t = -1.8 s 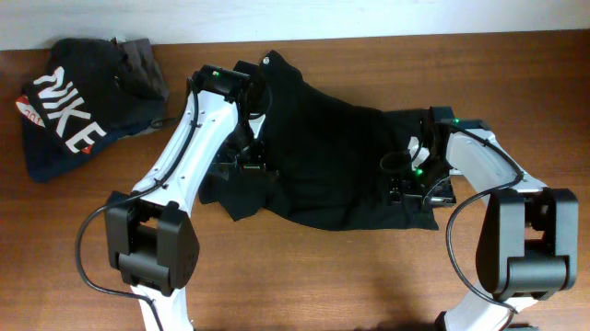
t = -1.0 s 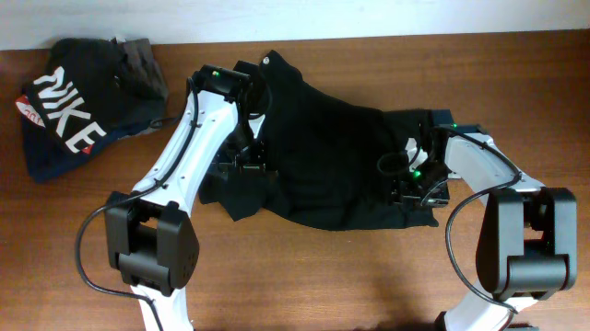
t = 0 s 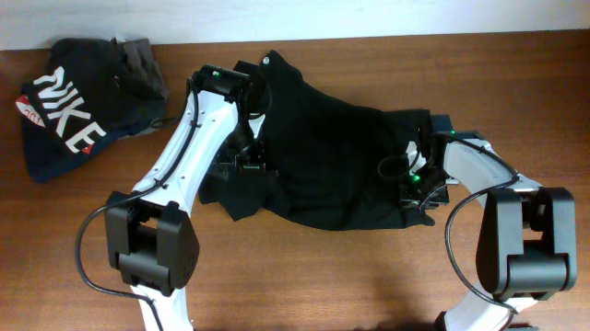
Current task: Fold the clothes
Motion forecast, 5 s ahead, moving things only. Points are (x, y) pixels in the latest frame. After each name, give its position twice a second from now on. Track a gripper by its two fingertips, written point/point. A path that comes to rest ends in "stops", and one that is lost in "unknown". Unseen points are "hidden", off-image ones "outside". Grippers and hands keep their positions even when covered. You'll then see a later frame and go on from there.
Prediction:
black T-shirt with small white logo: (315, 159) (315, 159) (320, 162) (324, 165) (328, 168) (333, 171) (333, 171) (333, 171) (333, 171) (334, 170) (335, 166)
robot's right gripper: (400, 205)/(410, 206) (409, 203)/(409, 203) (428, 208)/(430, 208) (441, 224)/(443, 224) (449, 245)/(454, 246) (432, 206)/(464, 217) (442, 138)/(473, 151) (421, 141)/(446, 154) (422, 144)/(440, 154) (422, 143)/(439, 153) (433, 134)/(434, 134)

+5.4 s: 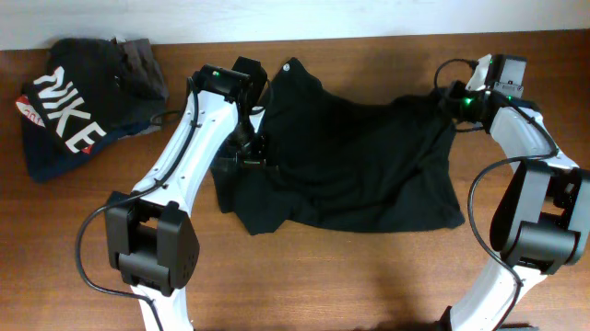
black T-shirt with small white logo: (338, 156) (345, 148) (345, 149) (345, 149) (345, 149) (345, 149) (345, 149) (341, 151) (334, 158) (327, 165) (327, 165)
robot's left gripper: (228, 168)/(273, 170) (230, 163)/(275, 165) (226, 175)/(272, 175) (248, 203)/(296, 198) (246, 228)/(287, 213) (254, 228)/(285, 216) (273, 220)/(273, 220) (267, 216)/(267, 216) (253, 237)/(254, 237) (232, 249)/(277, 240) (237, 236)/(281, 228)
robot's right gripper: (444, 97)/(444, 97) (446, 79)/(479, 99) (477, 71)/(516, 97) (477, 100)/(520, 128) (476, 103)/(519, 132) (463, 104)/(507, 130) (463, 104)/(507, 131) (459, 120)/(503, 145) (454, 137)/(498, 162) (439, 138)/(485, 159) (417, 176)/(462, 192)

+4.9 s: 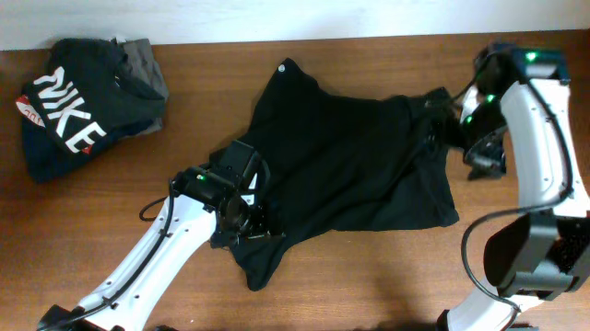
black T-shirt with small white logo: (327, 165) (327, 165) (327, 165) (327, 165) (328, 167) (331, 172) (334, 178) stops
robot's left gripper: (237, 237)/(282, 229) (234, 232)/(279, 224) (233, 231)/(278, 223) (233, 231)/(278, 223) (233, 231)/(278, 223) (233, 230)/(278, 222) (233, 230)/(278, 222) (234, 246)/(277, 237) (235, 276)/(272, 265) (248, 293)/(285, 283) (253, 282)/(278, 275)
robot's right gripper: (421, 163)/(467, 180) (416, 195)/(439, 202) (412, 191)/(434, 197) (420, 190)/(432, 192) (447, 196)/(447, 196) (463, 220)/(463, 220) (455, 213)/(506, 227) (442, 193)/(490, 210) stops

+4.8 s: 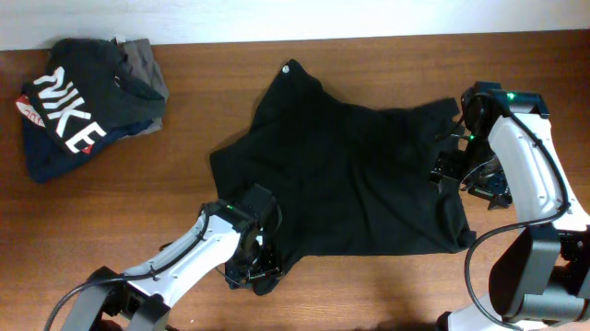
black T-shirt with small white logo: (334, 178) (334, 178) (335, 176) (337, 174) (337, 173) (337, 173) (337, 173) (341, 172) (346, 165) (347, 142) (360, 151)
robot's left gripper: (252, 284)/(279, 276) (259, 280)/(269, 277) (266, 269)/(266, 269) (261, 232)/(261, 232) (260, 231)/(260, 231) (260, 231)/(260, 231) (259, 232)/(259, 232) (259, 232)/(259, 232) (261, 207)/(261, 207) (239, 121)/(239, 121) (177, 80)/(177, 80)
robot's right gripper: (441, 190)/(488, 207) (440, 190)/(487, 207) (438, 188)/(484, 205) (438, 196)/(482, 223) (419, 231)/(450, 266) (424, 229)/(450, 265) (435, 218)/(461, 254) (447, 232)/(455, 243) (453, 233)/(453, 233) (505, 143)/(506, 143) (580, 117)/(581, 118)

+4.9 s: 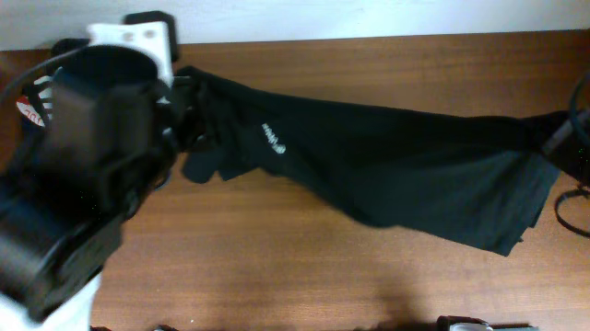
black T-shirt with small white logo: (369, 158) (323, 124) (346, 41) (336, 103) (319, 160) (318, 164) (318, 164) (318, 164) (318, 163) (319, 161) (323, 155)
robot's left gripper: (192, 80)/(192, 80) (157, 23)/(157, 23) outside (205, 75)/(207, 75) (215, 148)/(265, 147) (225, 171)/(269, 170) (245, 179)/(279, 172) (233, 159)/(267, 156) (254, 174)/(257, 174) (252, 162)/(252, 162) (230, 163)/(231, 163)
robot's right gripper: (573, 121)/(574, 122) (564, 60)/(565, 61) outside (473, 93)/(473, 93) (424, 146)/(461, 159) (420, 141)/(464, 157) (420, 141)/(464, 156) (420, 140)/(464, 156) (420, 140)/(464, 156) (395, 175)/(434, 189) (387, 171)/(425, 188)

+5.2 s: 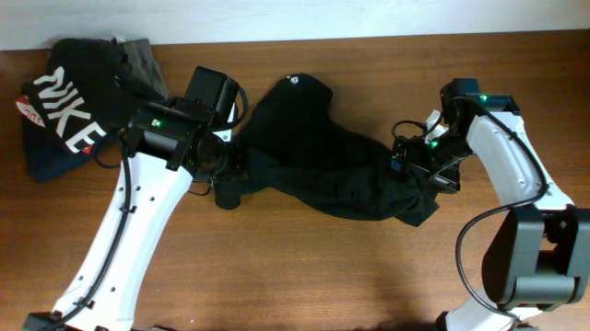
black T-shirt with small white logo: (321, 156) (312, 165) (310, 167) (310, 167) (314, 165) (314, 165) (314, 165) (314, 165) (314, 165) (318, 164) (323, 162)
robot's left gripper: (228, 166)/(230, 166) (224, 168)/(233, 168) (223, 173)/(241, 172) (214, 176)/(248, 174) (211, 180)/(249, 177) (227, 242)/(270, 234) (252, 263)/(288, 256) (247, 245)/(281, 237) (261, 237)/(265, 236) (256, 232)/(256, 232) (227, 186)/(227, 186)
robot's right gripper: (386, 171)/(424, 188) (376, 183)/(415, 200) (379, 184)/(404, 196) (408, 170)/(409, 170) (421, 138)/(426, 140) (423, 136)/(428, 138) (423, 134)/(429, 136) (423, 137)/(429, 139) (423, 138)/(429, 140) (424, 139)/(428, 140) (438, 136)/(439, 137)

